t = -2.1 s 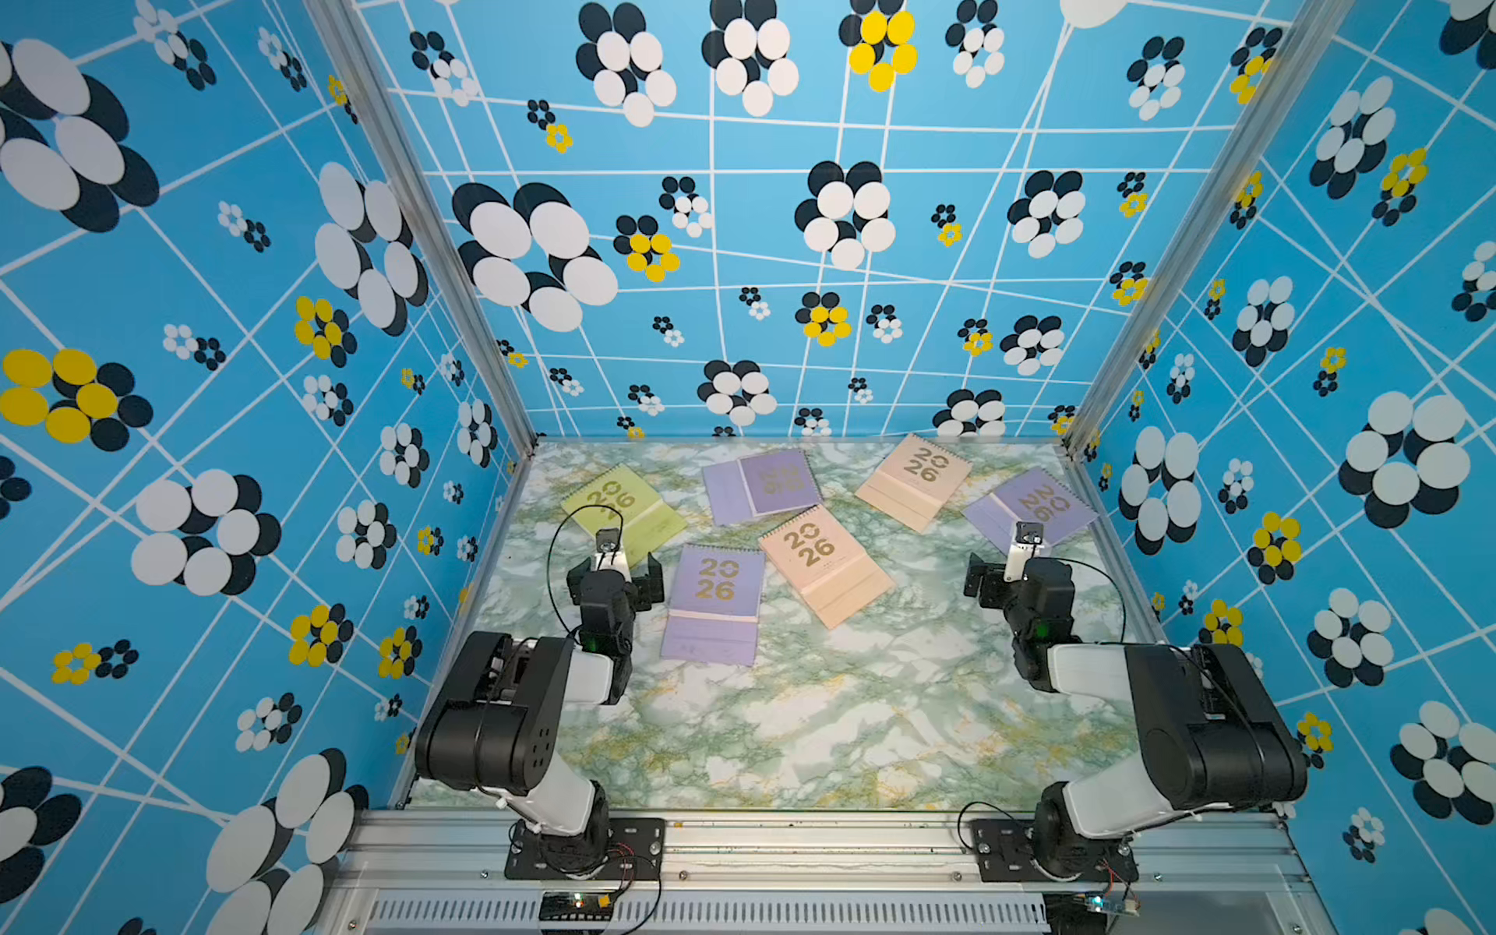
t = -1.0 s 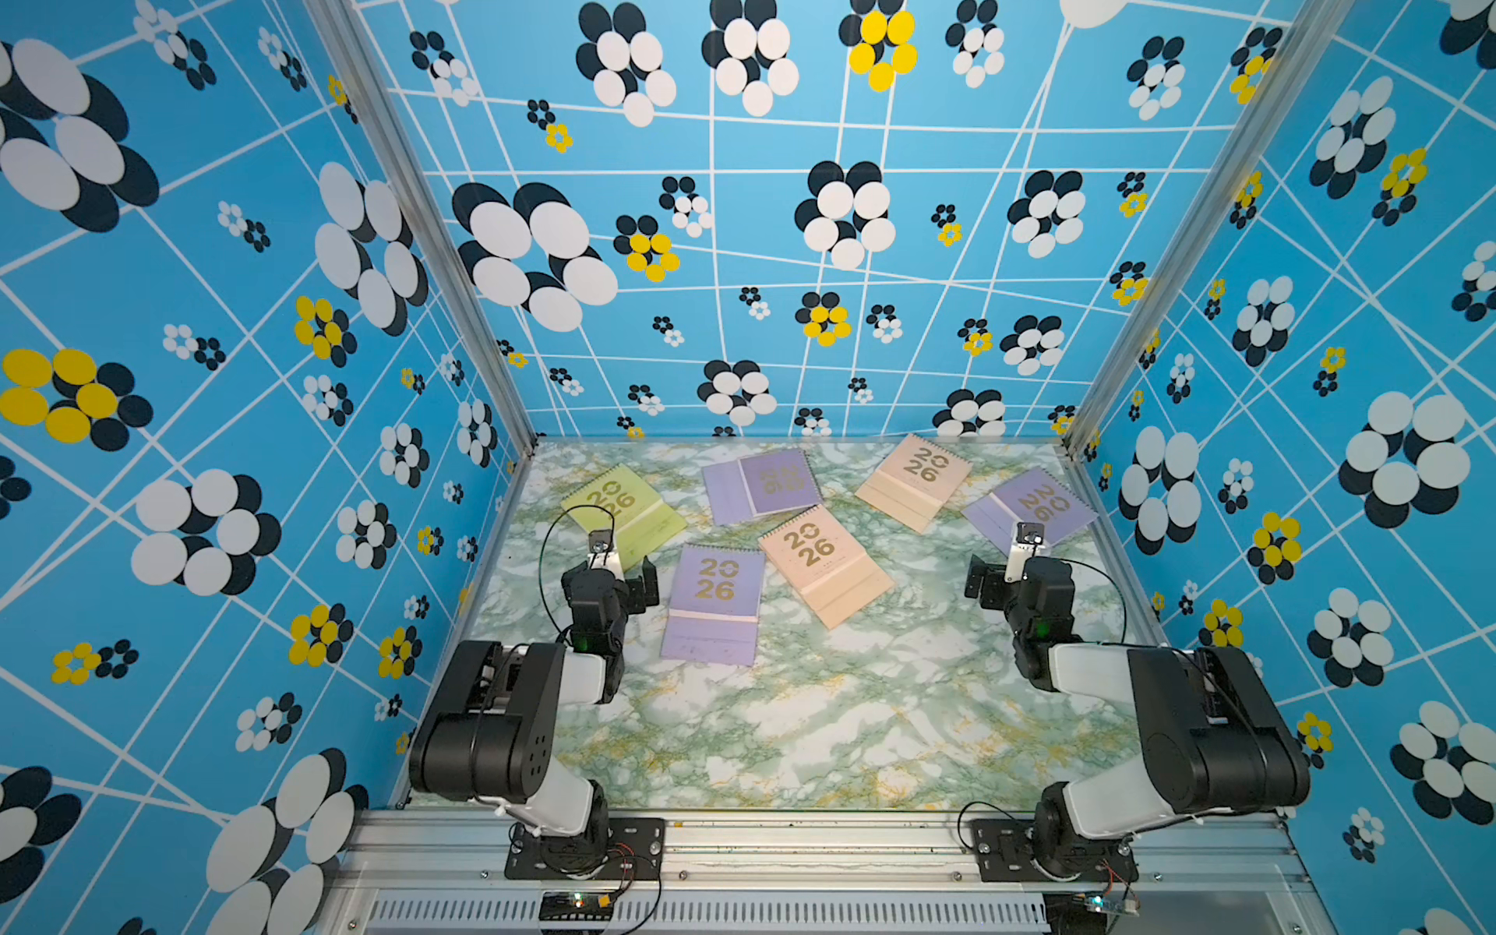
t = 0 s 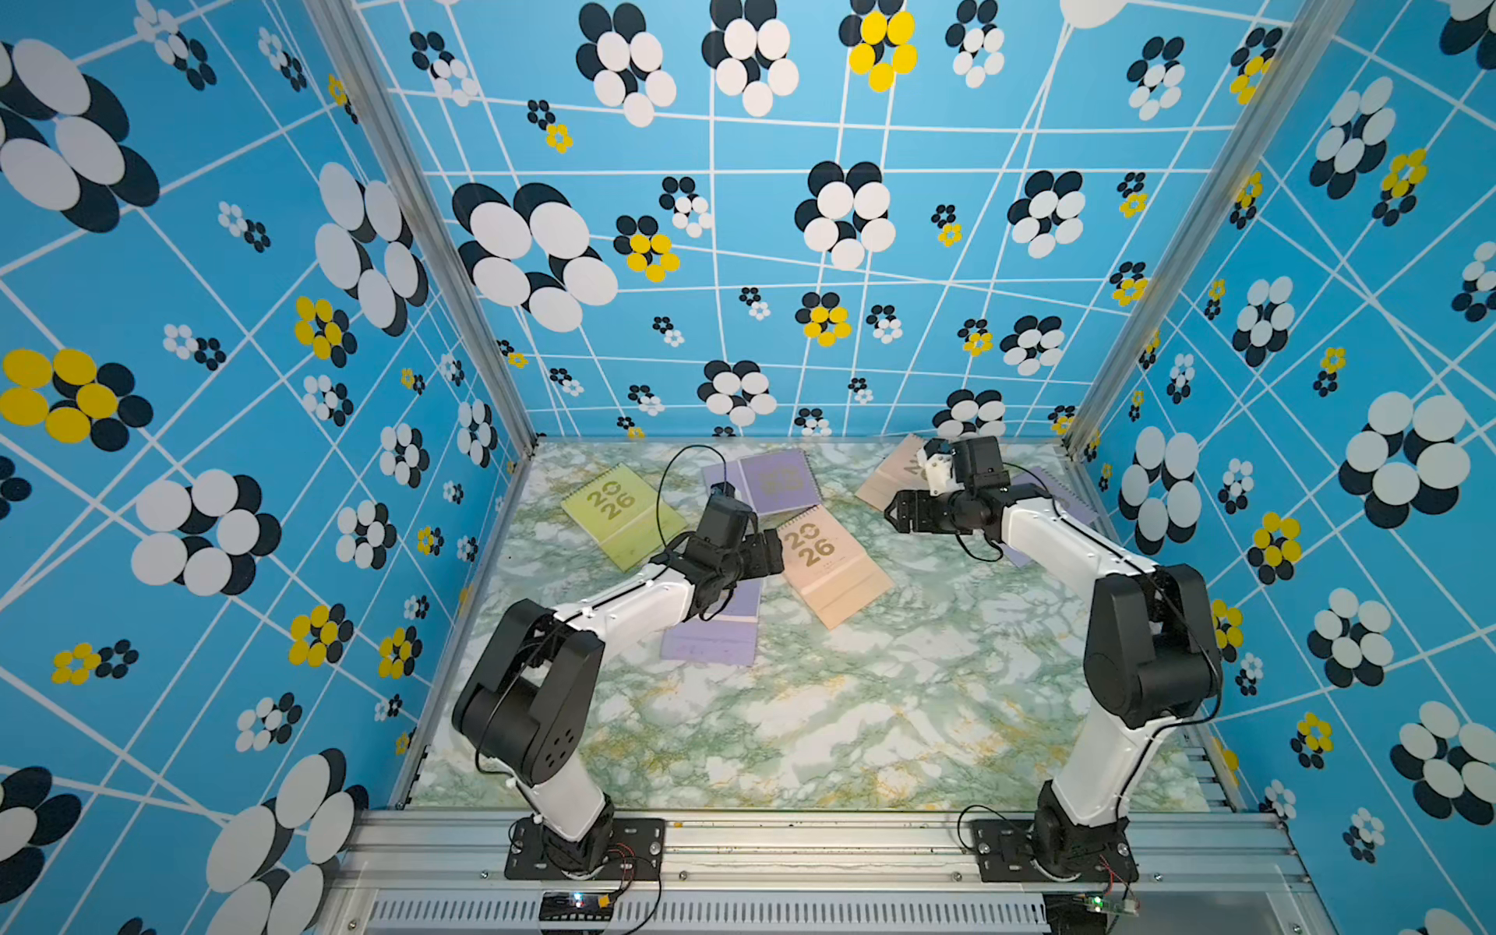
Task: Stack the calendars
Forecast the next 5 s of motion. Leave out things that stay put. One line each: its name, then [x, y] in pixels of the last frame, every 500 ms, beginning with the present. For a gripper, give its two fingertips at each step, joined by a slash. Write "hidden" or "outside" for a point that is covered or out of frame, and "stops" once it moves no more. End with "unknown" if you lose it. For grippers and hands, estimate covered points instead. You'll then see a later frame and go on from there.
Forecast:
robot's left gripper: [734, 554]/[781, 546] [768, 576]/[811, 564] [779, 581]/[821, 568] [788, 574]/[828, 560] [792, 572]/[830, 557] [792, 571]/[830, 557] [792, 571]/[829, 557] [789, 578]/[824, 565] stops
robot's right gripper: [886, 514]/[925, 515] [868, 526]/[904, 528] [866, 530]/[899, 532] [845, 546]/[877, 546] [846, 557]/[878, 556] [856, 555]/[890, 556] [851, 560]/[882, 561] [846, 602]/[878, 603] [864, 595]/[897, 600] [849, 576]/[879, 581] [852, 588]/[878, 593]

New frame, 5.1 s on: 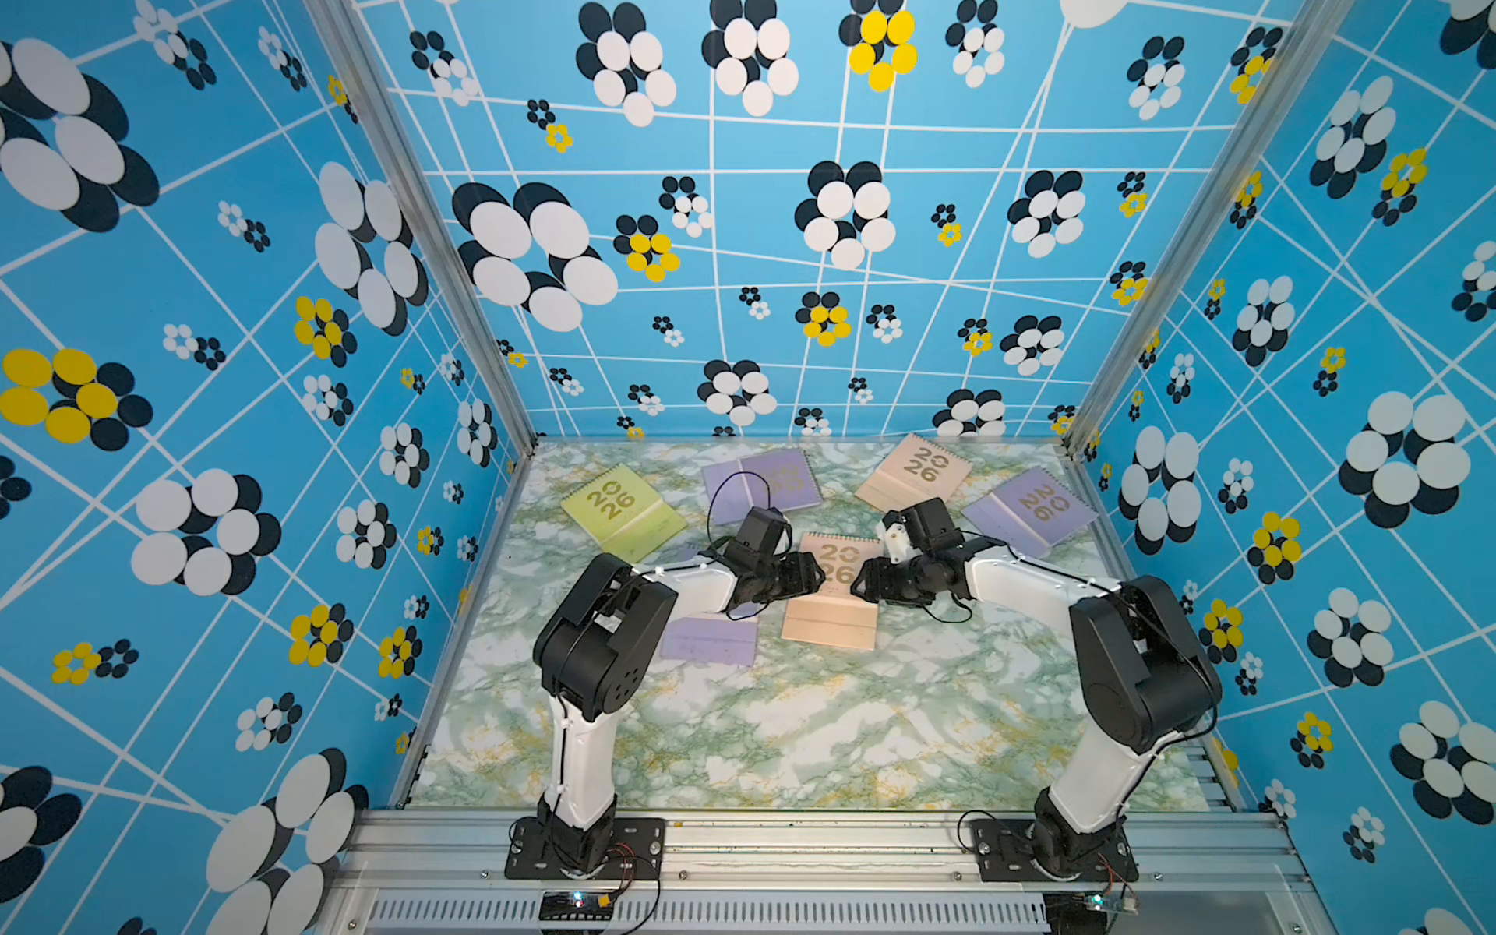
peach desk calendar: [834, 591] [840, 615] [843, 629] [837, 620] [830, 606] [827, 591] [835, 571] [841, 567] [851, 565] [898, 563] [877, 607]
robot's left gripper: [793, 587]/[825, 579] [797, 628]/[831, 622] [798, 631]/[824, 627] [803, 625]/[817, 620] [821, 621]/[826, 620] [817, 597]/[820, 595] [826, 577]/[828, 575] [831, 581]/[832, 579] [830, 580]/[831, 578] [823, 577]/[837, 574] [756, 550]/[796, 557]
robot's right gripper: [851, 590]/[878, 594] [855, 619]/[883, 623] [862, 629]/[884, 632] [863, 627]/[885, 630] [844, 615]/[864, 617] [863, 605]/[885, 609] [859, 592]/[877, 593] [855, 576]/[868, 578] [858, 566]/[861, 567] [908, 561]/[912, 562] [875, 623]/[879, 624]

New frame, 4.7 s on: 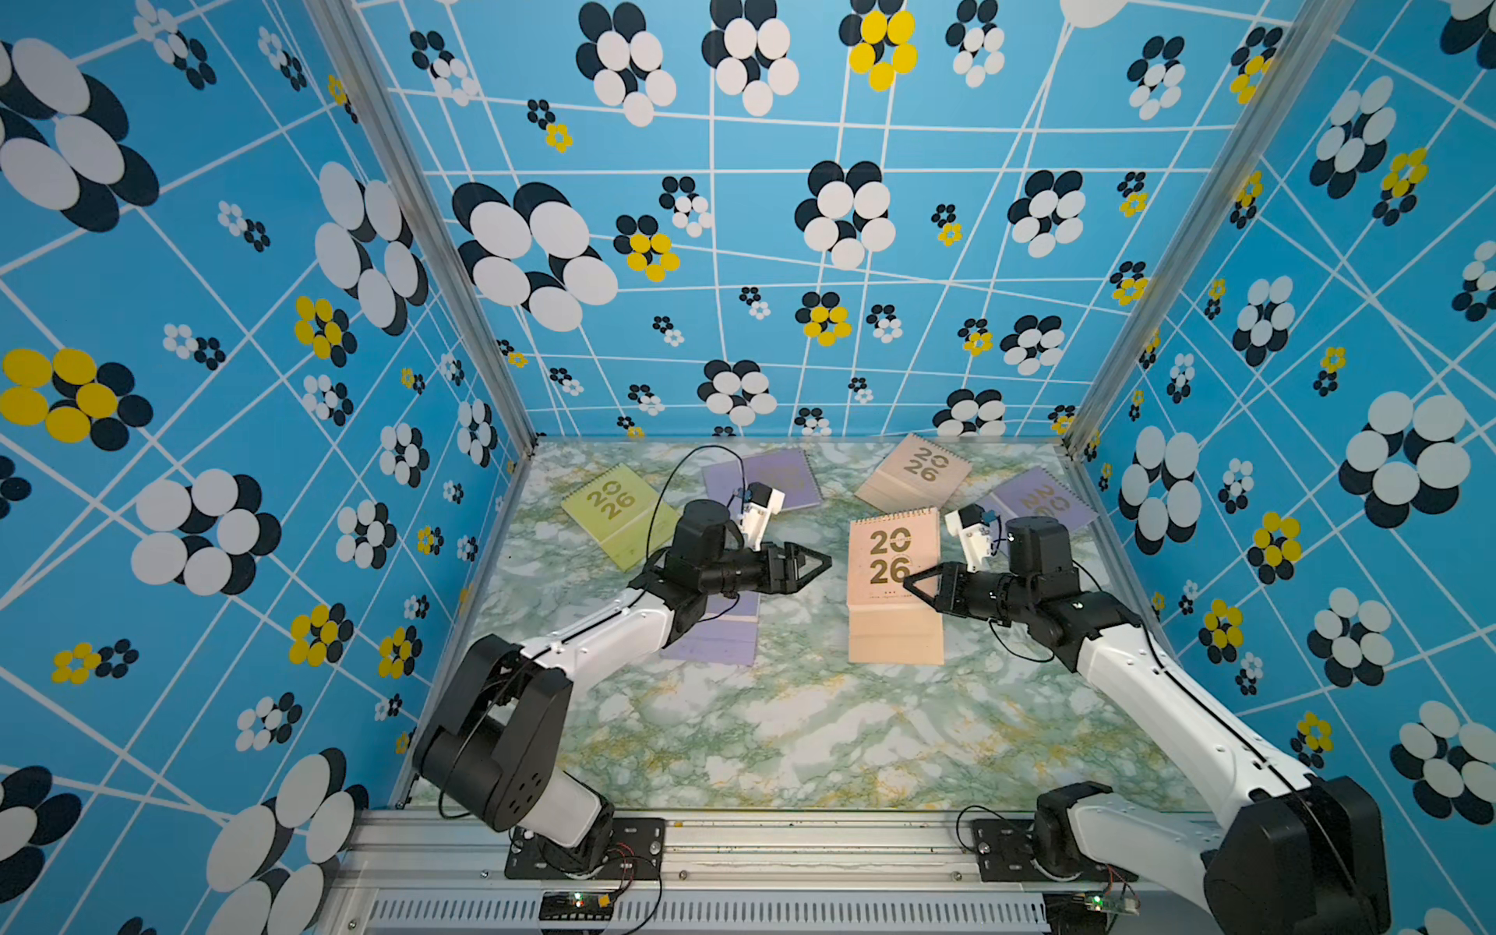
peach desk calendar: [895, 587] [865, 620] [844, 640] stops
robot's left gripper: [804, 559]/[829, 561] [739, 552]/[782, 560] [715, 556]/[762, 562] [708, 558]/[756, 563] [705, 557]/[753, 562] [703, 556]/[751, 561] [702, 556]/[750, 560] [697, 557]/[746, 561] [689, 557]/[739, 560] [676, 569]/[724, 567] [663, 588]/[706, 577]
robot's right gripper: [904, 583]/[908, 585] [865, 629]/[869, 630] [850, 637]/[854, 639] [850, 635]/[854, 637] [849, 631]/[853, 634] [851, 634]/[862, 640] [855, 634]/[870, 641] [861, 638]/[883, 646] [870, 637]/[901, 646] [847, 605]/[883, 611] [768, 588]/[800, 593]

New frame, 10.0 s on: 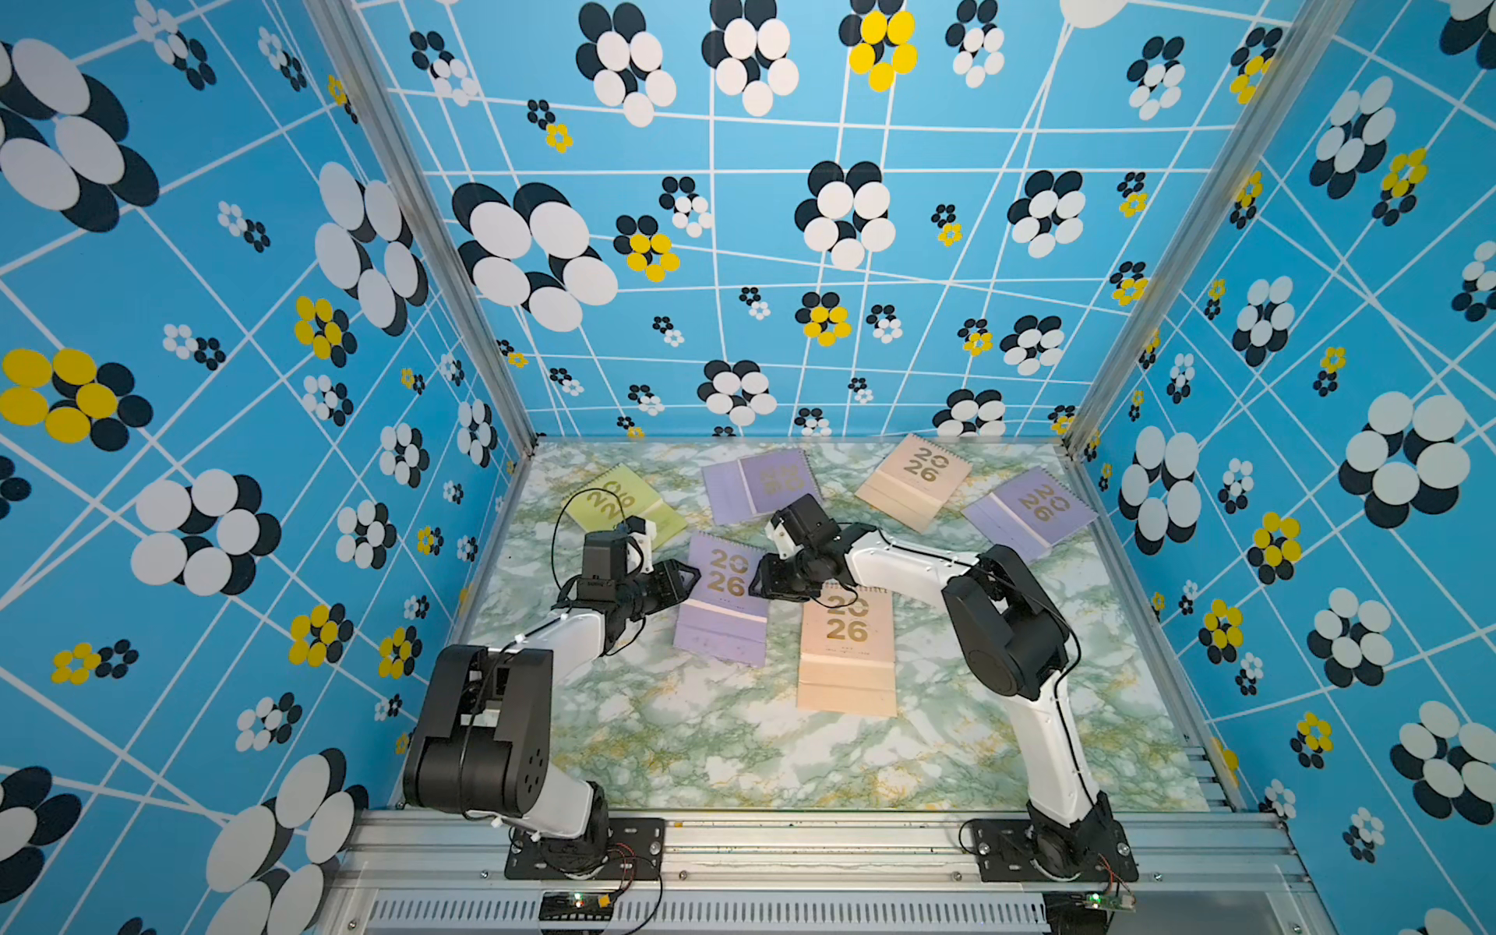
purple desk calendar: [727, 598] [727, 594] [729, 589] [734, 549] [742, 541] [743, 538] [741, 536] [767, 533] [822, 582] [842, 616] [846, 632]
robot's left gripper: [686, 581]/[701, 574] [698, 585]/[708, 581] [702, 583]/[706, 581] [703, 544]/[706, 542] [710, 534]/[711, 532] [711, 533]/[712, 531] [709, 532]/[710, 531] [708, 542]/[718, 535] [702, 538]/[739, 539] [724, 555]/[766, 561] [737, 561]/[778, 568]
robot's right gripper: [749, 591]/[767, 593] [741, 581]/[758, 582] [739, 578]/[758, 578] [785, 534]/[802, 536] [785, 530]/[798, 531] [774, 525]/[784, 527] [759, 521]/[761, 521] [770, 526]/[773, 526] [847, 564]/[850, 566] [859, 607]/[862, 609] [863, 616]/[866, 618]

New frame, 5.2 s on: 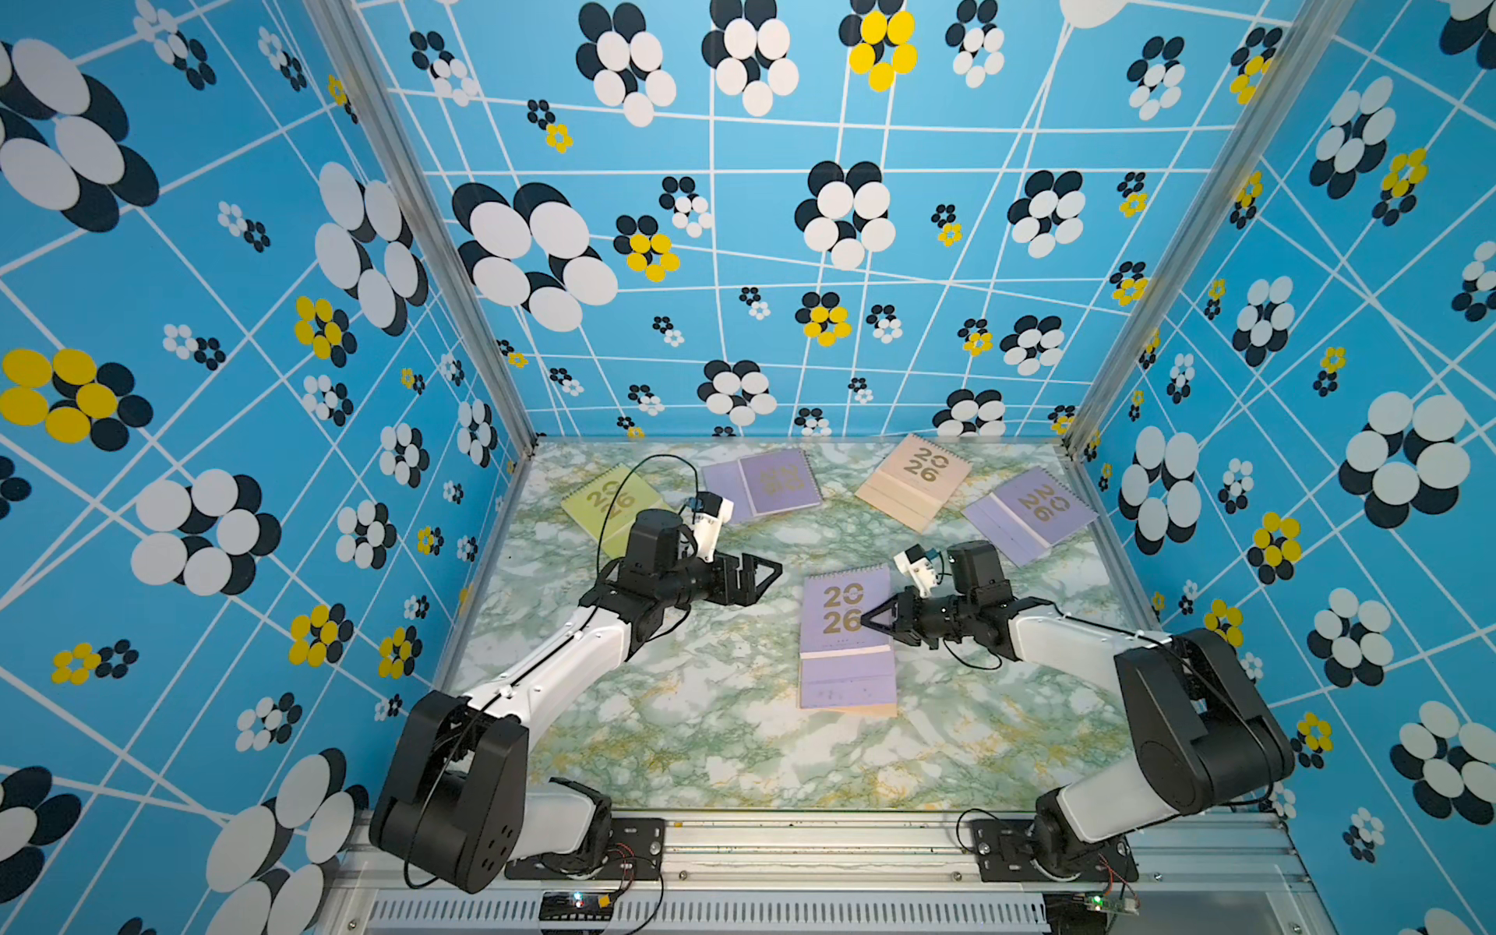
robot's left gripper: [740, 562]/[781, 569] [760, 572]/[799, 580] [770, 575]/[808, 584] [784, 580]/[821, 589] [805, 585]/[840, 594] [829, 602]/[860, 608] [828, 617]/[862, 622] [828, 621]/[863, 623] [829, 620]/[863, 622] [830, 620]/[863, 622] [800, 601]/[845, 605]
robot's right gripper: [862, 621]/[865, 623] [862, 625]/[865, 627] [864, 626]/[867, 628] [866, 626]/[869, 628] [867, 627]/[870, 629] [868, 628]/[871, 631] [868, 629]/[872, 632] [872, 635]/[880, 640] [881, 635]/[894, 642] [883, 636]/[910, 649] [877, 634]/[915, 648]

